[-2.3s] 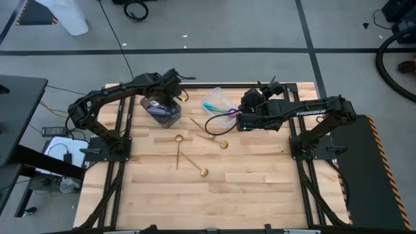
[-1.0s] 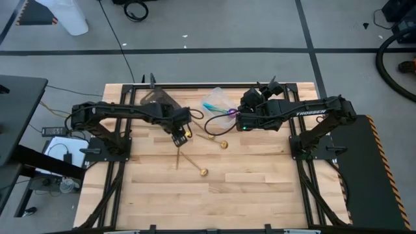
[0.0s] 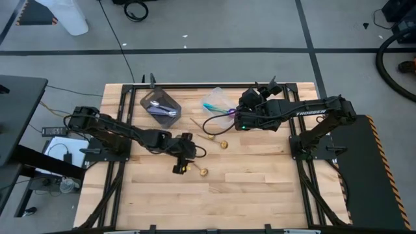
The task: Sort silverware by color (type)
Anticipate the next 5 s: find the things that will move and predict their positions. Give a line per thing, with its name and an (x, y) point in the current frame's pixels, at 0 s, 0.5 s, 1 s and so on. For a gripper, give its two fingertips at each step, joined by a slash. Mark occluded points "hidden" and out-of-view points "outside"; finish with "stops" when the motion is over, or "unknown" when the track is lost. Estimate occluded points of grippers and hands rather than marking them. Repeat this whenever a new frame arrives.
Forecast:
gold spoon: hidden hidden hidden hidden hidden hidden (179, 151) (184, 147) (190, 143) (197, 143) (205, 140)
robot's left gripper: (196, 154)/(194, 162) (190, 156)/(189, 162) (181, 149)/(182, 155) (178, 148)/(180, 153) (174, 146)/(178, 151) (172, 148)/(175, 152) (175, 150)/(175, 150) (185, 143)/(185, 143) (191, 143)/(191, 143) (197, 144)/(197, 144) (206, 142)/(206, 142)
robot's right gripper: (251, 86)/(256, 82) (251, 86)/(256, 83) (251, 86)/(256, 83) (251, 86)/(256, 83) (251, 87)/(256, 83) (251, 87)/(256, 83) (250, 87)/(255, 83) (242, 94)/(246, 90) (214, 112)/(216, 107) (208, 115)/(211, 110) (206, 122)/(209, 118)

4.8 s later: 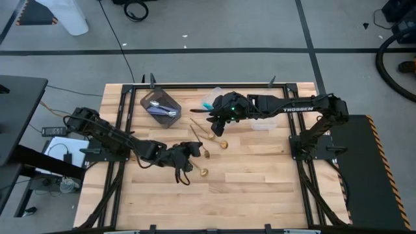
gold spoon: (200, 142) (206, 135) (210, 132) (211, 131) (213, 128) (220, 120) (236, 108) (243, 98) (251, 97) (257, 99) (260, 103)
robot's left gripper: (202, 143)/(202, 143) (209, 138)/(209, 138) (212, 134)/(212, 134) (213, 134)/(213, 134) (213, 133)/(213, 133) (213, 138)/(213, 138) (210, 146)/(210, 146) (203, 143)/(203, 144) (199, 143)/(199, 144) stops
robot's right gripper: (207, 119)/(209, 115) (203, 125)/(206, 119) (203, 125)/(206, 118) (203, 124)/(205, 119) (204, 122)/(204, 122) (210, 120)/(211, 119) (227, 105)/(228, 105) (234, 93)/(235, 93) (241, 87)/(242, 86) (251, 94)/(251, 93) (253, 98)/(254, 97)

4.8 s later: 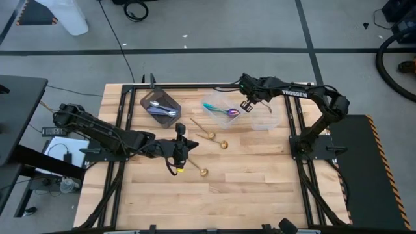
gold spoon: (259, 101) (263, 106) (263, 109) (264, 109) (265, 111) (265, 113) stops
robot's right gripper: (252, 96)/(253, 96) (257, 102)/(257, 101) (256, 105)/(257, 104) (258, 106)/(258, 105) (259, 107)/(260, 106) (258, 109)/(259, 108) (257, 111)/(259, 109) (257, 108)/(259, 106) (246, 106)/(248, 104) (228, 113)/(229, 110) (220, 124)/(222, 120)

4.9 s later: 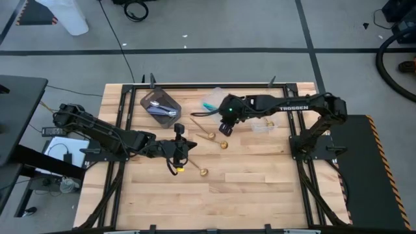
robot's right gripper: (221, 121)/(223, 117) (217, 133)/(220, 127) (215, 141)/(218, 135) (216, 145)/(218, 139) (218, 144)/(219, 141) (219, 144)/(219, 144) (222, 144)/(222, 144) (226, 132)/(227, 131) (237, 119)/(237, 118) (246, 115)/(246, 115) (258, 107)/(259, 107)

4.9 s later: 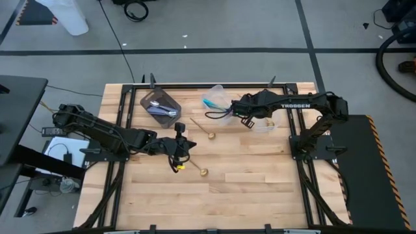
robot's right gripper: (255, 108)/(255, 108) (266, 108)/(267, 108) (268, 113)/(268, 113) (265, 115)/(265, 115) (264, 118)/(264, 118) (263, 119)/(264, 117) (260, 118)/(262, 116) (246, 113)/(248, 111) (228, 120)/(230, 117) (219, 120)/(220, 117) (214, 121)/(215, 119)

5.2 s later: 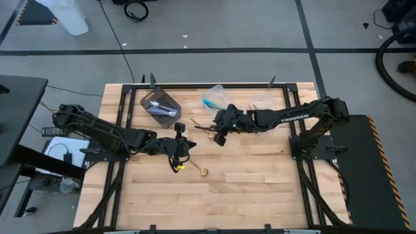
robot's left gripper: (196, 144)/(196, 144) (196, 144)/(196, 144) (197, 144)/(197, 145) (197, 145)/(197, 145) (197, 145)/(197, 145) (197, 145)/(197, 145) (187, 154)/(187, 154) (183, 153)/(183, 153) (172, 153)/(172, 154) (166, 164)/(166, 164) (168, 164)/(168, 164)
robot's right gripper: (211, 126)/(213, 121) (207, 125)/(209, 119) (202, 130)/(205, 125) (202, 130)/(204, 125) (203, 130)/(205, 125) (200, 132)/(201, 127) (199, 137)/(201, 132) (202, 137)/(203, 132) (198, 138)/(200, 133) (196, 143)/(198, 138) (198, 131)/(200, 126)

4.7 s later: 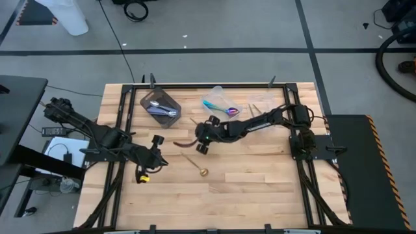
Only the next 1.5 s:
robot's right gripper: (197, 137)/(199, 132) (199, 132)/(201, 127) (204, 127)/(206, 122) (194, 130)/(196, 125)

